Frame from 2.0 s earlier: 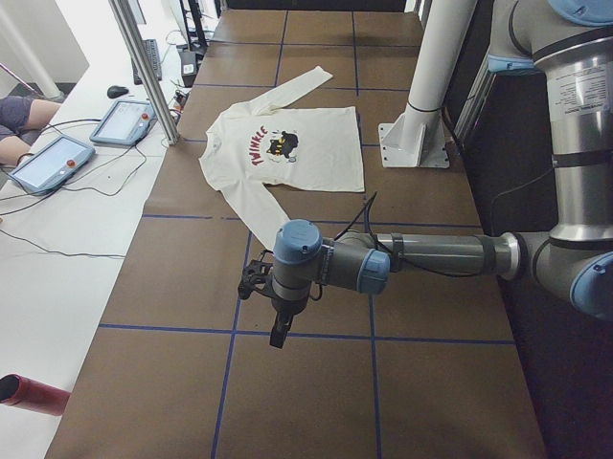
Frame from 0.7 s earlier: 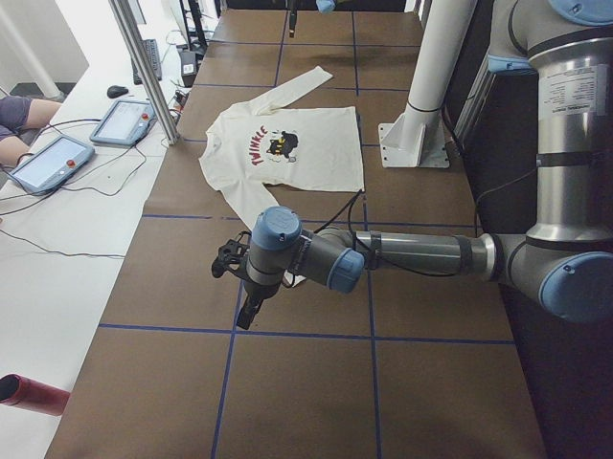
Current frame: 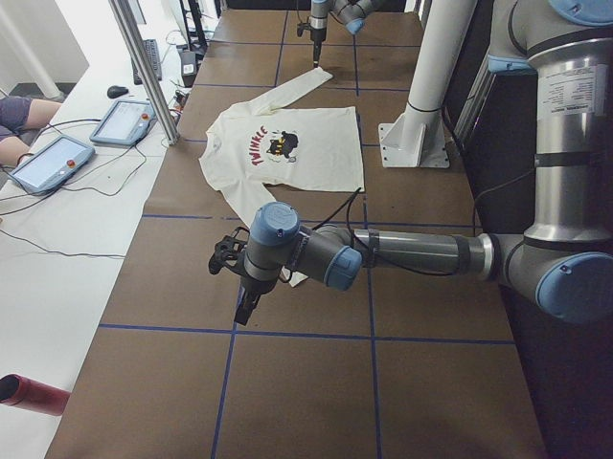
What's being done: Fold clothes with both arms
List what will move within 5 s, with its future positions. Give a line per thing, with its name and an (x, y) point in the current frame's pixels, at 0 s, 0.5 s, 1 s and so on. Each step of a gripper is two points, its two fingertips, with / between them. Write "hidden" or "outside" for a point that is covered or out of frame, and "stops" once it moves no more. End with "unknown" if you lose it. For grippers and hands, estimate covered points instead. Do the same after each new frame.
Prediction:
robot's left gripper: (243, 320)/(259, 289) (245, 315)/(260, 285) (245, 315)/(261, 284) (246, 315)/(261, 285) (247, 312)/(262, 281) (244, 307)/(259, 277) (244, 307)/(259, 277) (244, 310)/(259, 280) (244, 311)/(259, 281) (244, 308)/(258, 277) (263, 288)/(266, 258)
robot's right gripper: (318, 69)/(319, 61) (324, 78)/(325, 69) (326, 79)/(327, 72) (325, 76)/(325, 75) (316, 71)/(316, 71) (279, 73)/(279, 73) (247, 88)/(247, 87) (257, 122)/(257, 122) (281, 152)/(279, 151) (282, 155)/(278, 149) (263, 124)/(265, 115)

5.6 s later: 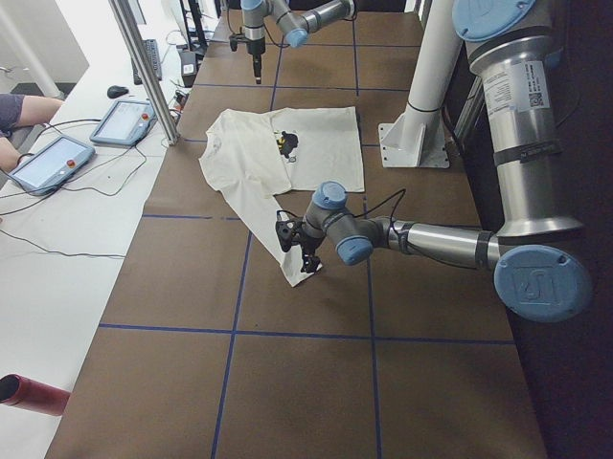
cream long-sleeve shirt: (276, 164) (276, 164) (276, 164) (276, 164) (276, 164) (276, 162) (277, 157) (278, 151) stops
robot's left gripper: (302, 271)/(294, 246) (314, 275)/(305, 253) (314, 283)/(305, 263) (311, 280)/(306, 267) (308, 269)/(308, 267) (303, 251)/(303, 250) (265, 191)/(265, 191) (254, 118)/(254, 118) (271, 94)/(271, 93) (289, 95)/(289, 95) (295, 111)/(291, 96)
robot's right gripper: (260, 87)/(260, 76) (262, 72)/(261, 63) (262, 72)/(261, 62) (262, 71)/(261, 62) (262, 71)/(261, 61) (267, 66)/(267, 56) (283, 57)/(283, 48) stops

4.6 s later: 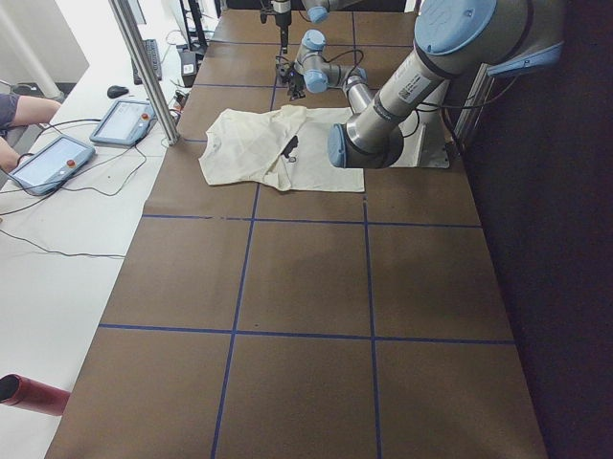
robot's left gripper: (291, 99)/(290, 97) (296, 112)/(293, 95) (296, 128)/(296, 111) (300, 142)/(304, 124) (300, 144)/(304, 126) (299, 143)/(303, 125) (299, 143)/(303, 125) (299, 145)/(302, 127) (317, 161)/(314, 142) (355, 184)/(347, 166) (361, 189)/(352, 173)
robot's right gripper: (287, 55)/(288, 46) (287, 55)/(287, 46) (300, 75)/(302, 66) (336, 103)/(337, 94) (351, 113)/(353, 102) (353, 114)/(354, 108) (351, 114)/(352, 109) (351, 111)/(351, 111) (348, 105)/(348, 105) (343, 89)/(343, 89) (343, 88)/(343, 88)

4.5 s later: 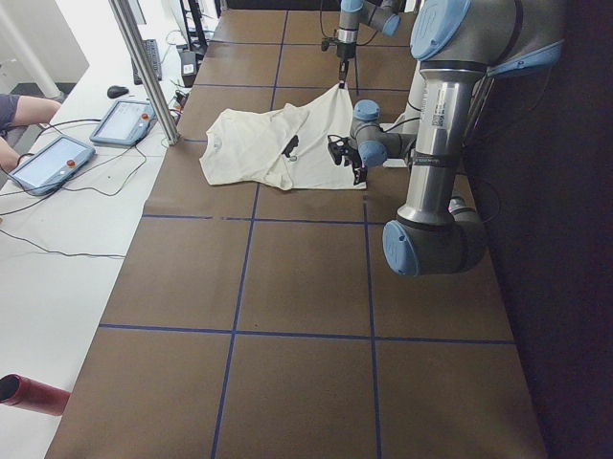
cream long-sleeve shirt: (284, 144) (284, 144) (284, 144) (284, 143) (284, 143) (284, 143) (284, 143) (290, 141) (300, 139) (296, 142) (289, 145)
robot's left gripper: (355, 183)/(347, 166) (361, 189)/(352, 173) (366, 187)/(357, 173) (367, 186)/(360, 173) (365, 187)/(359, 176) (363, 186)/(359, 179) (361, 181)/(361, 180) (365, 168)/(364, 168) (377, 156)/(377, 155) (382, 148)/(381, 147) (344, 147)/(344, 147)
robot's right gripper: (343, 89)/(343, 89) (343, 88)/(343, 88) (343, 89)/(343, 88) (343, 89)/(343, 89) (343, 89)/(343, 89) (342, 89)/(342, 89) (343, 89)/(343, 88) (346, 87)/(346, 86) (364, 86)/(364, 86) (364, 87)/(364, 87) (327, 86)/(327, 86)

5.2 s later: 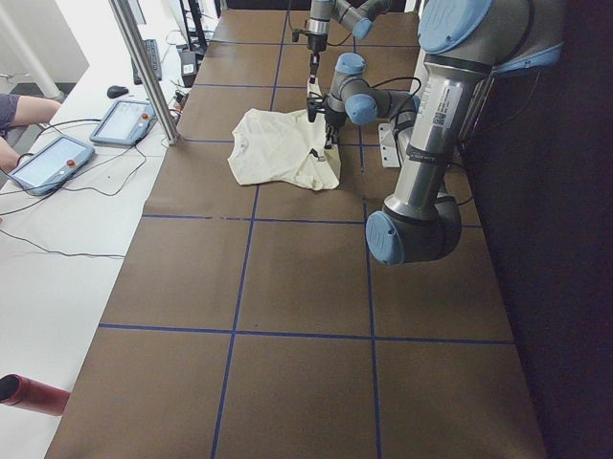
cream long-sleeve shirt: (286, 146) (280, 147) (274, 147) (269, 149) (266, 150) (267, 151) (267, 152) (267, 152) (268, 152) (268, 152) (287, 143)
robot's left gripper: (327, 148)/(327, 148) (285, 157)/(285, 157) (250, 174)/(250, 174) (239, 184)/(239, 183) (238, 181)/(238, 181) (238, 180)/(238, 179) (239, 183)/(239, 167) (244, 171)/(244, 153) (246, 168)/(246, 150) stops
robot's right gripper: (313, 85)/(313, 85) (280, 86)/(280, 85) (263, 93)/(264, 93) (252, 98)/(252, 98) (250, 99)/(250, 99) (251, 103)/(252, 101) (253, 105)/(257, 97) (280, 108)/(282, 100) (294, 115)/(296, 107) (300, 112)/(300, 111) (331, 108)/(331, 108)

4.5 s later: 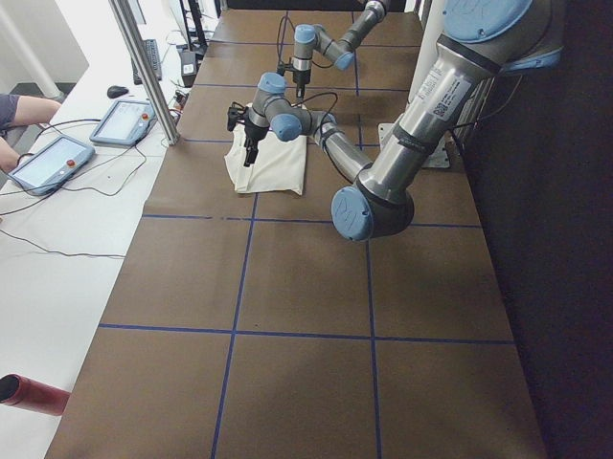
cream long-sleeve shirt: (268, 152) (287, 143) (306, 134) (320, 128) (320, 128) (320, 128) (320, 128) (311, 132) (299, 138) (287, 143) (287, 143)
robot's left gripper: (246, 166)/(247, 149) (247, 166)/(248, 148) (254, 161)/(255, 143) (276, 163)/(275, 145) (307, 172)/(301, 157) (321, 170)/(315, 159) (318, 165)/(318, 164) (300, 167)/(299, 167) (254, 164)/(254, 164) (235, 158)/(235, 155) (222, 171)/(223, 154)
robot's right gripper: (300, 112)/(300, 111) (330, 108)/(330, 108) (372, 103)/(372, 103) (371, 98)/(369, 95) (335, 86)/(335, 83) (325, 85)/(326, 82) (324, 85)/(325, 81) (324, 84)/(325, 81) (322, 85)/(323, 81) (320, 87)/(321, 82) (319, 92)/(321, 86)

